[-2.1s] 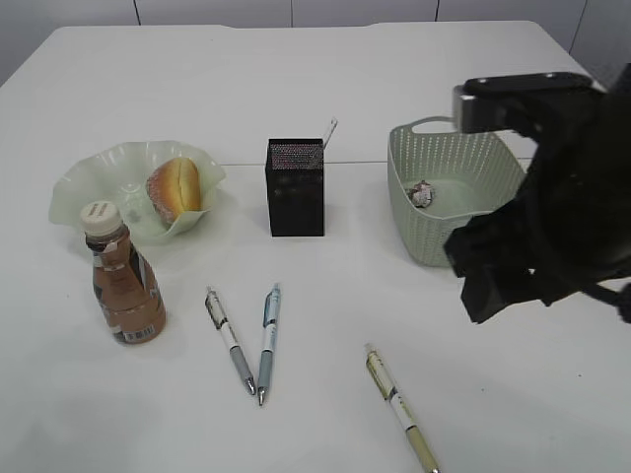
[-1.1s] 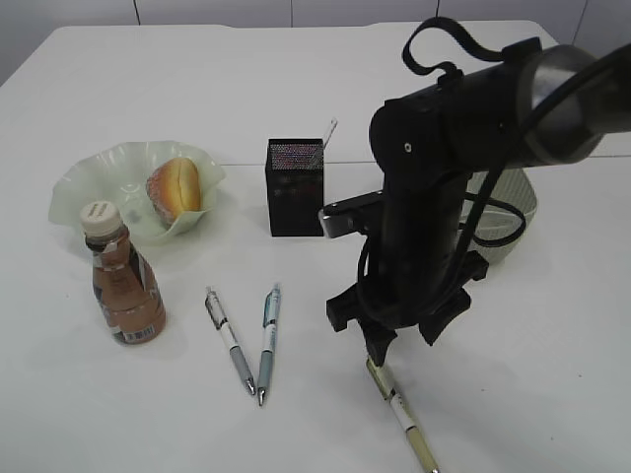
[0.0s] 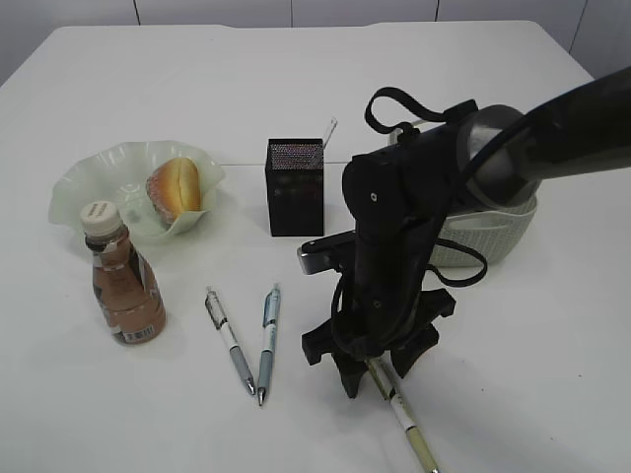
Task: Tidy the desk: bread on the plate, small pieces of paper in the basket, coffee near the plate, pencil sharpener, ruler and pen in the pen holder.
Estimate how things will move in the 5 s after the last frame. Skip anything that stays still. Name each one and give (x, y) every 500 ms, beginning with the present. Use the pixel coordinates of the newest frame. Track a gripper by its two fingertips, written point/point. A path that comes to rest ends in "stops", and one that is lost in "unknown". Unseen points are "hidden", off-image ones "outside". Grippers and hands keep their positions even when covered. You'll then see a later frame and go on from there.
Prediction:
yellow and white pen: (402, 410) (402, 409) (389, 385) (376, 362) (363, 338) (338, 233) (314, 128) (305, 105) (301, 109) (300, 125) (300, 145)
robot's right gripper: (351, 391)/(393, 373) (351, 392)/(392, 375) (359, 389)/(384, 378) (367, 386)/(376, 382) (335, 298)/(344, 295) (321, 146)/(330, 146) (303, 57)/(311, 58) (300, 58)/(307, 59) (295, 72)/(301, 71) (285, 93)/(302, 88) (282, 61)/(305, 59)

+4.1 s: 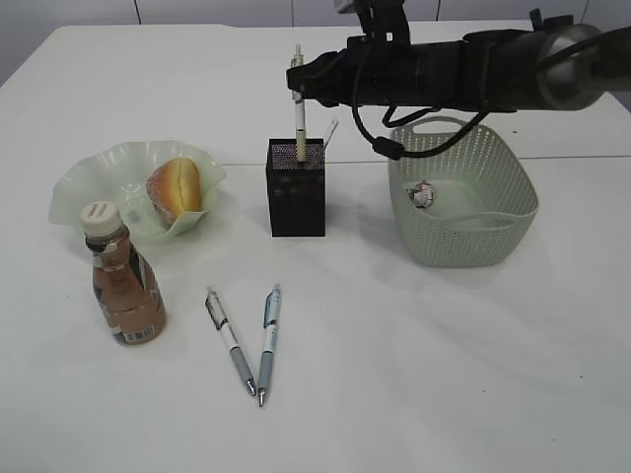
yellow and white pen: (300, 109) (300, 130) (300, 150) (301, 171) hidden hidden hidden hidden hidden hidden hidden
robot's right gripper: (295, 78)/(301, 77) (282, 94)/(302, 87) (290, 48)/(315, 49) (312, 145)/(347, 145) (229, 248)/(274, 247) (241, 305)/(281, 309) (237, 293)/(274, 295) (244, 320)/(280, 318) (251, 327)/(284, 324) (259, 324)/(282, 322) (260, 326)/(273, 325)

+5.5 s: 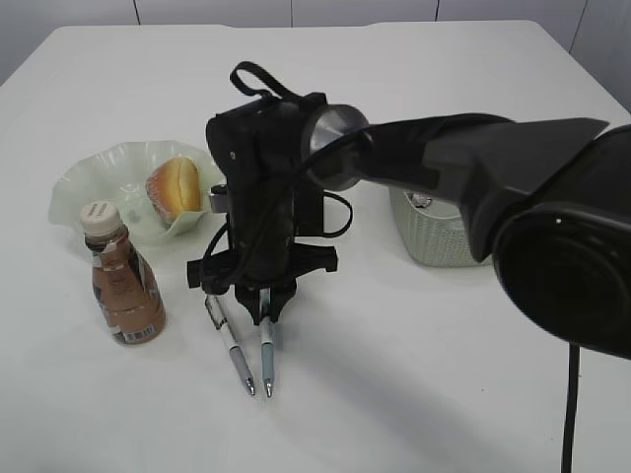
light blue pen: (266, 334) (293, 239) (304, 147) (293, 73) (296, 77) (288, 97) (291, 131) (296, 170) stops
robot's right gripper: (262, 317)/(270, 316) (275, 222)/(283, 222) (311, 137)/(317, 139) (285, 46)/(290, 49) (288, 54)/(291, 55) (284, 78)/(286, 77) (283, 90)/(285, 89) (280, 94)/(288, 90) (299, 82)/(311, 83) (284, 92)/(305, 98) (209, 193)/(236, 192)

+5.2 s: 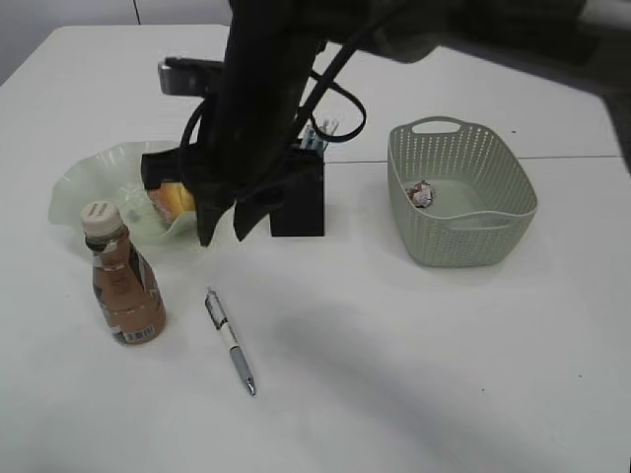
grey and white pen: (230, 340) (230, 340) (230, 340) (230, 340) (230, 340) (230, 340) (232, 340) (236, 340) (239, 339) (211, 289) (219, 214)
robot's right gripper: (203, 232)/(232, 228) (205, 285)/(244, 278) (209, 313)/(241, 306) (208, 311)/(239, 303) (213, 328)/(243, 320) (214, 327)/(243, 319) (213, 333)/(242, 325) (219, 337)/(245, 330) (234, 337)/(240, 335) (193, 279)/(199, 277) (209, 194)/(215, 193)

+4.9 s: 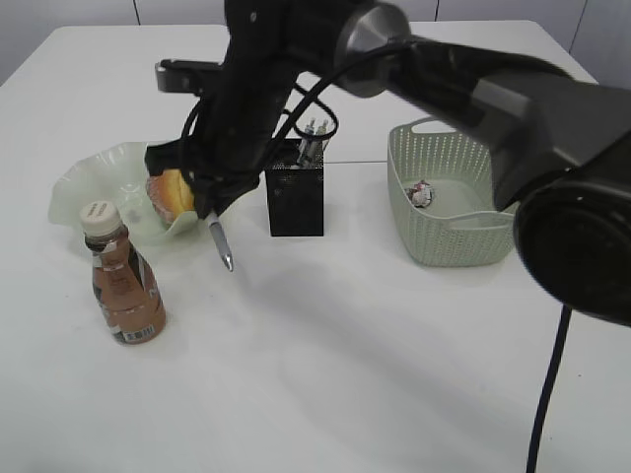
grey and white pen: (211, 217) (260, 199) (307, 194) (312, 129) (306, 88) (290, 91) (282, 123) (280, 163) (288, 173) stops
robot's right gripper: (203, 211)/(209, 210) (261, 129)/(267, 129) (297, 184)/(303, 183) (323, 122)/(328, 123) (300, 69)/(303, 69) (287, 87)/(290, 86) (279, 115)/(282, 113) (274, 118)/(286, 112) (324, 113)/(342, 112) (439, 120)/(464, 115) (499, 122)/(528, 117)

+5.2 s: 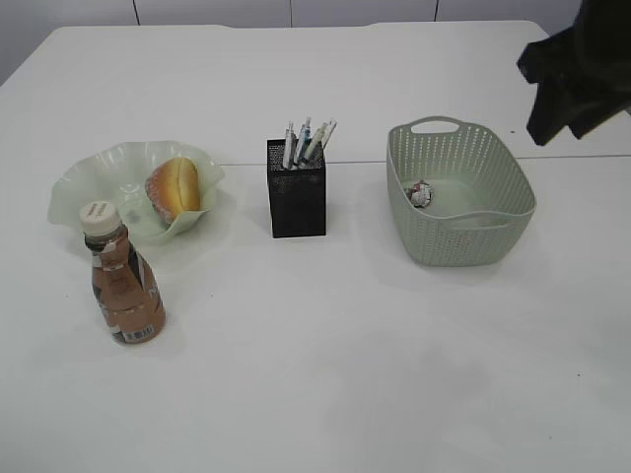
robot's right gripper: (536, 135)/(568, 130) outside outside outside outside outside outside outside outside outside outside

